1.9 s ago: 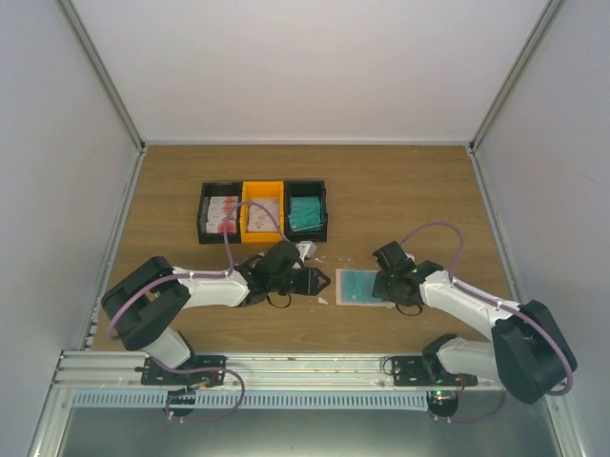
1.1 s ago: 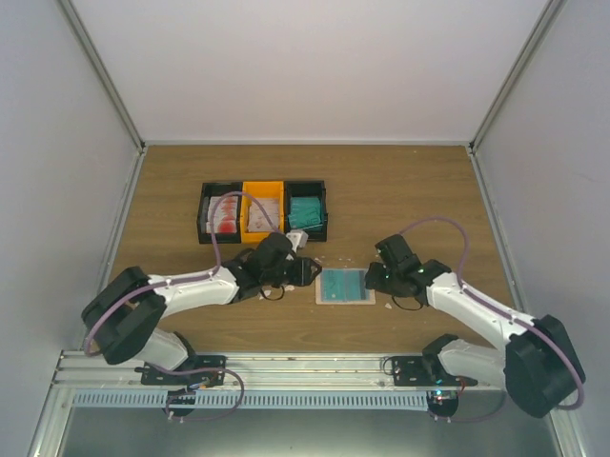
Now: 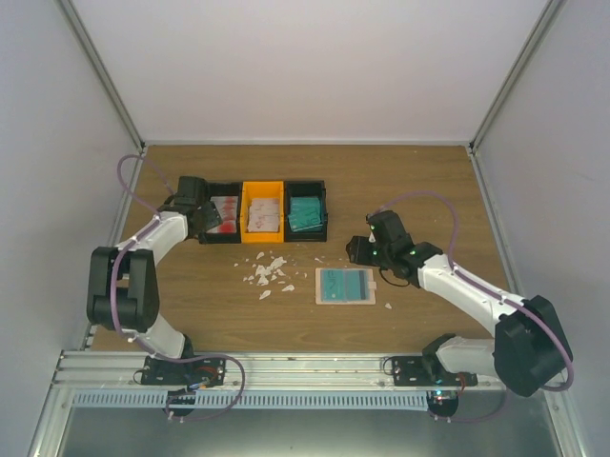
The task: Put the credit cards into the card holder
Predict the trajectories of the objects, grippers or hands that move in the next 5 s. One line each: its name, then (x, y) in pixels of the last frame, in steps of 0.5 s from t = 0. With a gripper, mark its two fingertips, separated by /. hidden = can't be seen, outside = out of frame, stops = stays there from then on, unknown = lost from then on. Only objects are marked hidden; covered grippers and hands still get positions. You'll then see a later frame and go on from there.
black and orange three-bin tray: (263, 211) (270, 210) (275, 212) (278, 217) stops
pale pink patterned card: (264, 214) (271, 213) (274, 215) (277, 219) (280, 222) stops
robot's left gripper: (191, 227)/(214, 216) (205, 228)/(215, 224) (214, 236)/(219, 234) (219, 251)/(231, 246) (266, 202)/(285, 206) (281, 218)/(295, 226) (284, 222)/(296, 235) (285, 222)/(298, 237) (286, 224)/(296, 236) (287, 227)/(295, 236) (293, 237)/(300, 245)
robot's right gripper: (347, 247)/(365, 250) (347, 252)/(365, 254) (348, 253)/(366, 256) (348, 255)/(366, 257) (332, 256)/(349, 257) (317, 250)/(332, 252) (311, 254)/(327, 256) (308, 253)/(326, 254) (306, 251)/(323, 252) (302, 246)/(318, 247) (302, 246)/(317, 247)

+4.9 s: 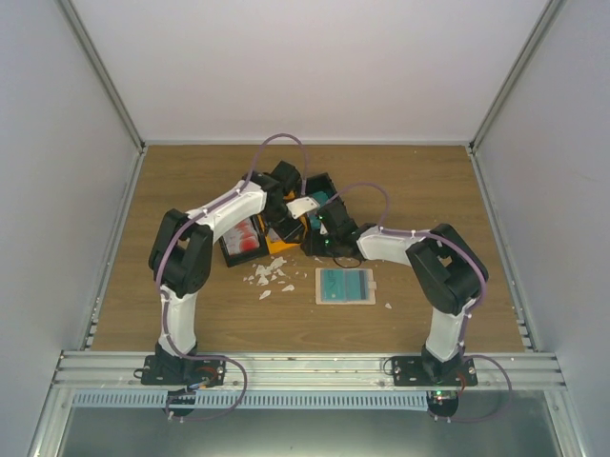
pale pink patterned card: (281, 227) hidden (281, 228) (281, 228) (282, 227) (287, 213) (300, 197) (312, 199) (317, 211) (317, 221) (337, 248)
robot's left gripper: (293, 234)/(301, 242) (292, 240)/(301, 250) (289, 224)/(302, 238) (291, 228)/(301, 238) (294, 233)/(294, 234) (289, 210)/(290, 211) (299, 194)/(300, 194) (302, 192)/(302, 192) (309, 205)/(309, 205) (306, 214)/(307, 214) (286, 242)/(300, 243)
robot's right gripper: (302, 246)/(317, 247) (304, 247)/(319, 248) (313, 248)/(329, 250) (321, 254)/(337, 257) (322, 254)/(338, 257) (325, 247)/(341, 250) (328, 217)/(343, 218) (336, 215)/(342, 209) (327, 215)/(330, 213) (324, 220)/(324, 219) (342, 241)/(342, 241)

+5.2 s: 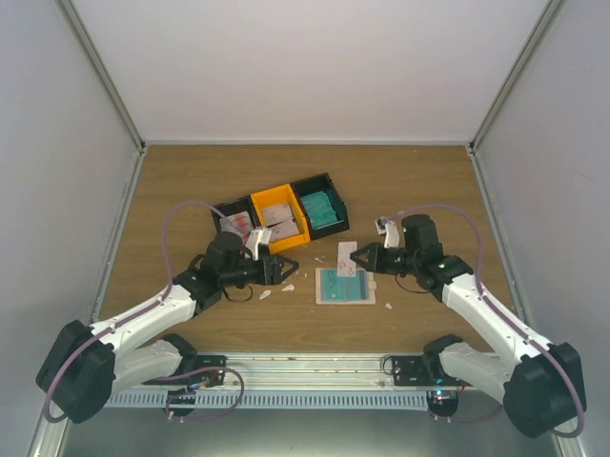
pale pink patterned card: (347, 259) (351, 274) (345, 282) (339, 278) (334, 272) (335, 271) (340, 272) (340, 276) (338, 283) (341, 286) (346, 285)
robot's left gripper: (283, 264)/(298, 265) (298, 279)/(314, 282) (322, 285)/(333, 286) (336, 292)/(337, 293) (328, 284)/(329, 284) (332, 282)/(332, 282) (335, 284)/(336, 284) (337, 286)/(338, 285) (335, 292)/(335, 292) (338, 294)/(338, 294) (342, 294)/(343, 293)
robot's right gripper: (352, 256)/(352, 256) (359, 273)/(360, 273) (349, 281)/(350, 281) (349, 280)/(349, 279) (363, 263)/(375, 265) (366, 282)/(386, 287) (366, 293)/(383, 296) (360, 292)/(380, 293) (361, 292)/(377, 294) stops

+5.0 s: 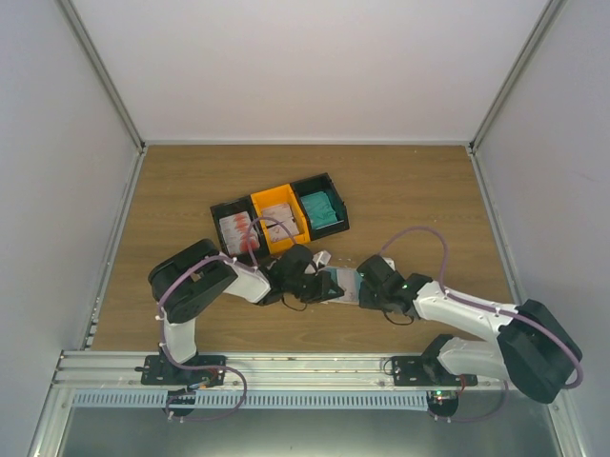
pale pink patterned card: (346, 285) (345, 288) (350, 286) (351, 288) (352, 290) (351, 291) (350, 292) (352, 292) stops
robot's left gripper: (342, 294)/(343, 293) (340, 296)/(341, 296) (346, 294)/(347, 294) (348, 297)/(350, 296) (349, 304)/(355, 303) (343, 304)/(355, 305) (340, 304)/(352, 305) (341, 297)/(351, 298) (344, 297)/(354, 298) (334, 284)/(350, 288) (292, 281)/(312, 282)
robot's right gripper: (361, 295)/(375, 296) (362, 296)/(376, 298) (358, 294)/(374, 297) (357, 293)/(374, 296) (360, 293)/(377, 296) (358, 293)/(373, 296) (357, 293)/(373, 296) (356, 295)/(371, 298) (357, 296)/(371, 298) (363, 286)/(383, 289) (346, 286)/(366, 285)

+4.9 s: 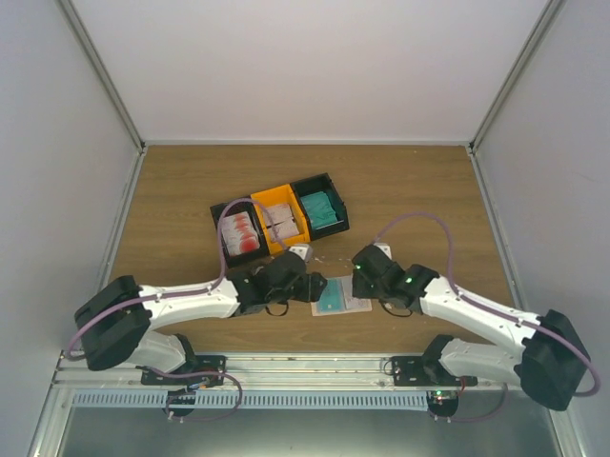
robot's left gripper: (305, 278)/(326, 281) (298, 295)/(307, 294) (314, 300)/(321, 300) stops
robot's right gripper: (353, 280)/(374, 281) (336, 300)/(352, 298) (338, 301)/(350, 300) (342, 300)/(350, 300) (339, 302)/(350, 301) (337, 302)/(347, 301) (336, 301)/(345, 300) (338, 302)/(342, 301) (342, 303)/(343, 303) (342, 303)/(345, 303) (338, 305)/(345, 304)

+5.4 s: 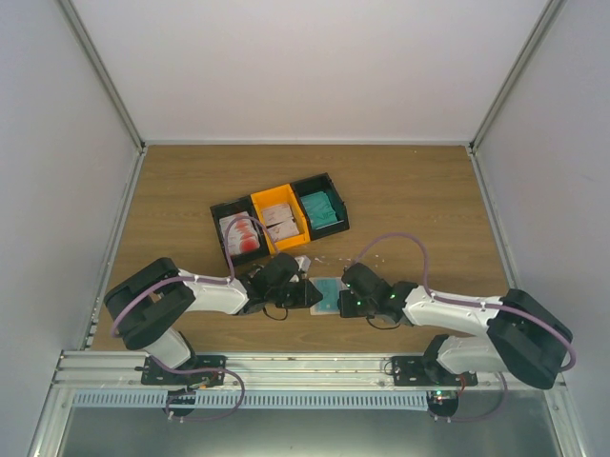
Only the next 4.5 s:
robot's left gripper: (316, 298)/(322, 297) (315, 297)/(322, 296) (317, 297)/(322, 297) (324, 298)/(329, 297) (329, 296)/(338, 296) (340, 294)/(352, 295) (334, 281)/(349, 282) (275, 243)/(298, 242) (240, 227)/(267, 225) (266, 196)/(289, 202)
robot's right gripper: (339, 303)/(342, 303) (339, 303)/(342, 303) (339, 303)/(342, 303) (340, 300)/(347, 300) (351, 290)/(366, 291) (359, 284)/(376, 286) (371, 277)/(391, 282) (361, 274)/(384, 277) (344, 251)/(366, 255) (337, 242)/(353, 244)

